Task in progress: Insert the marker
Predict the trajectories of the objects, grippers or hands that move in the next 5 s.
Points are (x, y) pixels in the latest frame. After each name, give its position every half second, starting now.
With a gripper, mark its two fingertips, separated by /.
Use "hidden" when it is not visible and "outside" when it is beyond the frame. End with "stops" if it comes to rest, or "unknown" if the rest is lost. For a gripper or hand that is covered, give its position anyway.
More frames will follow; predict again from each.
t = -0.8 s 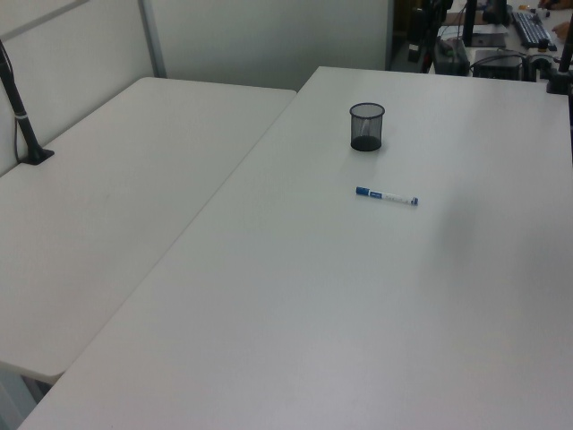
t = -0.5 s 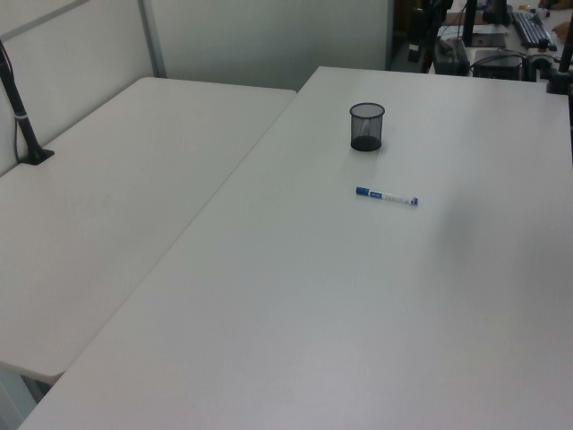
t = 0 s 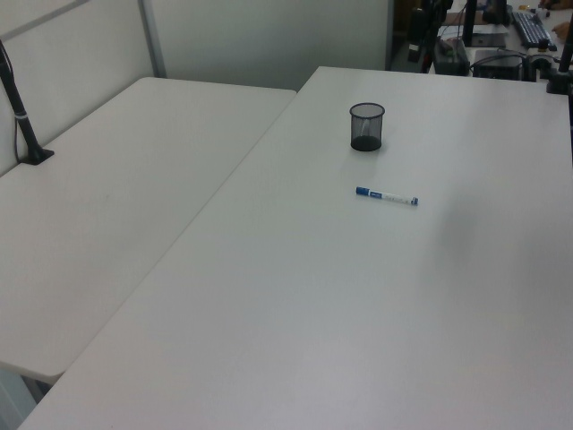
blue and white marker: (387, 196) (387, 196) (387, 196) (387, 196) (387, 196) (383, 183) (378, 130) (372, 78) (363, 76) (356, 85) (358, 98)
gripper: (429, 47)/(413, 61) (428, 53)/(422, 69) (410, 96)/(405, 116) (384, 144)/(374, 165) (372, 178)/(363, 192) (366, 190)/(364, 194) (362, 118)/(359, 121) (357, 62)/(354, 64) (351, 60)/(347, 62) (345, 69)/(341, 71) (347, 84)/(344, 86)

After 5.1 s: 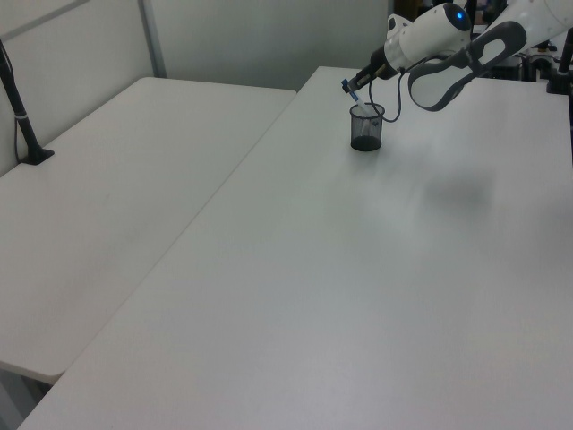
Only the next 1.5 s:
blue and white marker: (359, 102) (364, 120) stops
gripper: (348, 87)/(345, 90) (358, 67)/(340, 80) (383, 38)/(362, 50) (425, 43)/(403, 56)

